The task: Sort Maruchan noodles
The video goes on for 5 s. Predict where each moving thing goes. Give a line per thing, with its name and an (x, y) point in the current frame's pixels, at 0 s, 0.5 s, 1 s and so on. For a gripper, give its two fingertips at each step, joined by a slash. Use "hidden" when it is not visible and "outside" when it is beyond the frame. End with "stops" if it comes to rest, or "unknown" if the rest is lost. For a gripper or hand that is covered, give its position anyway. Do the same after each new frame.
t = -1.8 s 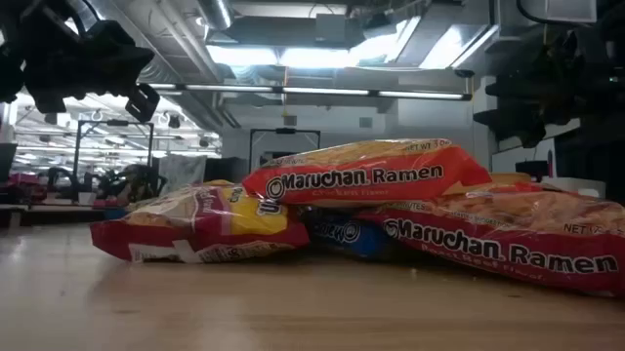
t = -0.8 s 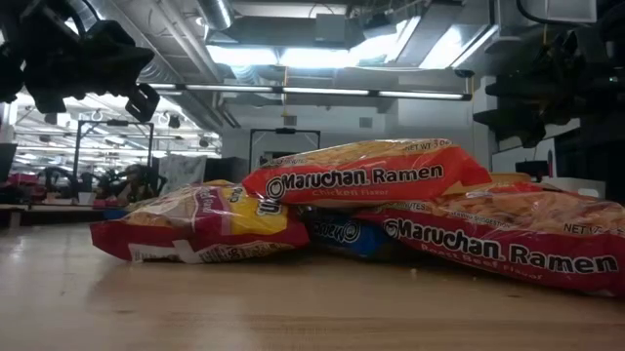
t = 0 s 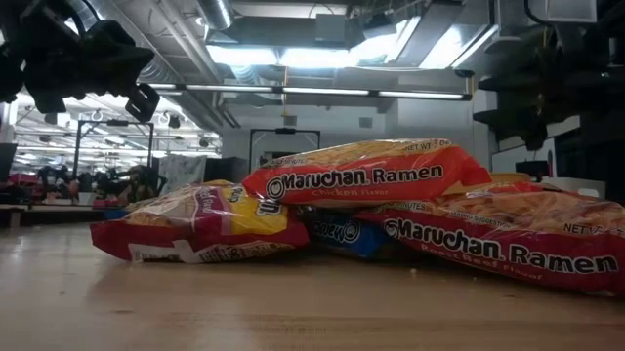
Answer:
orange chicken ramen packet: (366, 174) (366, 174) (366, 174) (366, 174) (366, 174) (367, 174) (378, 162) (387, 119) (413, 97) (455, 134) (450, 150)
red roast beef ramen packet: (508, 240) (508, 240) (508, 240) (508, 240) (508, 240) (509, 240) (516, 242) (523, 243) stops
robot's left gripper: (153, 54)/(152, 54) (177, 59)/(177, 59) (187, 66)/(187, 65) stops
robot's right gripper: (477, 88)/(473, 117) (489, 6)/(479, 44) outside/(402, 38) (421, 45)/(397, 92) (422, 129)/(399, 172) (437, 171)/(415, 207) (440, 189)/(438, 191) (455, 108)/(455, 109) (447, 106)/(448, 106) (502, 138)/(502, 138) (475, 146)/(475, 146)

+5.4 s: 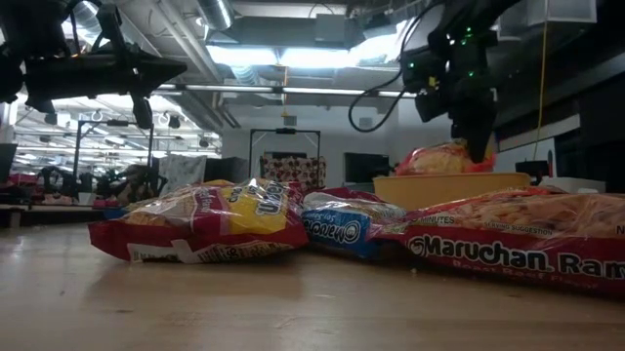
orange chicken ramen packet: (510, 213) (510, 213) (510, 213) (510, 213) (510, 213) (506, 211) (495, 207) (467, 166) (435, 115) (434, 121) (449, 144)
robot's right gripper: (476, 164)/(476, 164) (476, 173)/(476, 173) (480, 170)/(477, 176) (471, 83)/(476, 104) (546, 86)/(553, 127) (535, 193)/(559, 228) (552, 237)/(564, 250) (545, 220)/(546, 221) (480, 113)/(480, 113) (470, 120)/(470, 120) (496, 152)/(496, 152)

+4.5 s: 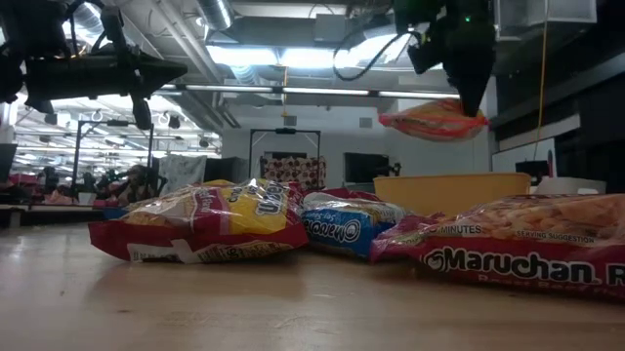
orange chicken ramen packet: (434, 121) (449, 144) (464, 168) (471, 177) (471, 177) (471, 177) (478, 177) stops
dark red ramen packet: (340, 209) (340, 209) (340, 209) (340, 209) (340, 209) (340, 209) hidden (365, 214) (349, 183) (349, 147) (370, 147)
red and yellow ramen packet: (203, 223) (203, 223) (203, 223) (203, 223) (203, 223) (203, 223) (203, 223) (203, 223) (182, 228) stops
yellow plastic bin: (452, 205) (452, 205) (452, 205) (452, 205) (452, 205) (452, 205) (462, 206) stops
robot's right gripper: (470, 120)/(470, 120) (496, 152)/(496, 152) (485, 166)/(484, 166) (427, 112)/(426, 121) (391, 111)/(366, 116) (368, 203)/(339, 189) (357, 239)/(341, 216) (348, 226)/(346, 220) (318, 179)/(318, 179) (317, 123)/(317, 123) (357, 135)/(357, 135)

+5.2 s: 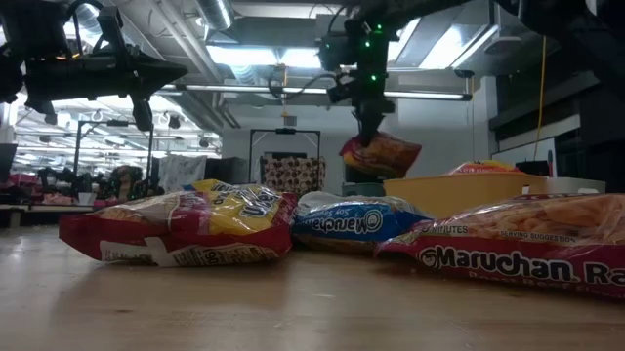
dark red ramen packet: (381, 156) (391, 175) hidden hidden hidden hidden hidden hidden hidden hidden hidden
red roast beef ramen packet: (530, 245) (530, 245) (530, 245) (530, 245) (530, 245) (530, 245) (528, 243) (523, 238) (513, 240) (522, 231) (522, 181)
robot's left gripper: (188, 70)/(188, 70) (189, 72)/(189, 72) (190, 79)/(190, 79) (190, 79)/(190, 79) (190, 79)/(190, 79) (190, 77)/(190, 77) (190, 81)/(189, 74) (191, 86)/(189, 75) (191, 93)/(191, 82) stops
robot's right gripper: (364, 146)/(364, 146) (377, 168)/(377, 168) (384, 189)/(384, 189) (386, 179)/(380, 175) (394, 144)/(390, 159) (498, 93)/(480, 124) outside/(571, 149) outside/(583, 247) outside/(588, 275) outside outside

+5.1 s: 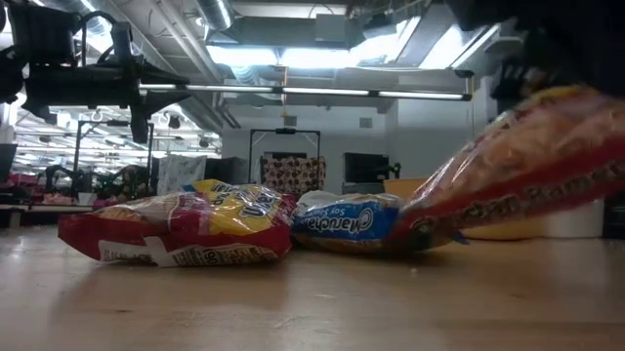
red roast beef ramen packet: (522, 171) (478, 158) (434, 146) (404, 149) (398, 174) (395, 185) (393, 182) (393, 191) hidden hidden hidden
robot's right gripper: (623, 108)/(623, 108) (478, 83)/(478, 83) (413, 102)/(413, 102) (409, 126)/(409, 126) (394, 160)/(394, 160) (381, 176)/(383, 177) (364, 160)/(379, 164) (370, 151)/(381, 151) (374, 191)/(386, 189) (355, 162)/(367, 163) (388, 120)/(385, 134)

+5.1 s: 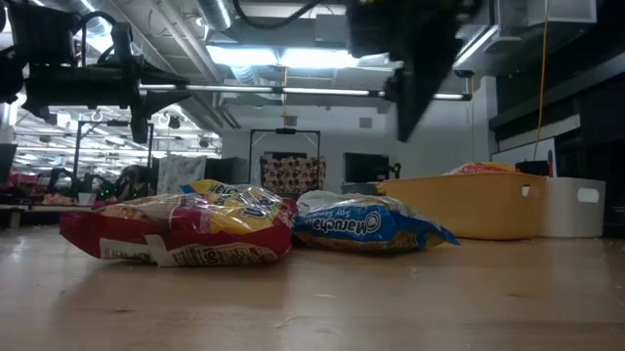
blue soy sauce ramen packet: (367, 223) (367, 223) (369, 222) (363, 219) (387, 190) (408, 142) (452, 120) (497, 137) (512, 163) (510, 174) hidden
robot's left gripper: (191, 92)/(190, 82) (192, 94)/(191, 83) (192, 94)/(191, 84) (192, 95)/(191, 84) (192, 95)/(191, 84) (192, 95)/(191, 84) (192, 96)/(191, 86) (191, 103)/(191, 93) (190, 111)/(191, 101) stops
robot's right gripper: (409, 126)/(401, 142) (440, 221)/(426, 226) (426, 254)/(418, 249) (421, 244)/(421, 244) (437, 167)/(437, 167) (442, 115)/(442, 115) (476, 86)/(476, 86) (518, 119)/(518, 119) (516, 150)/(516, 150) (526, 165)/(529, 165) (489, 134)/(501, 139)

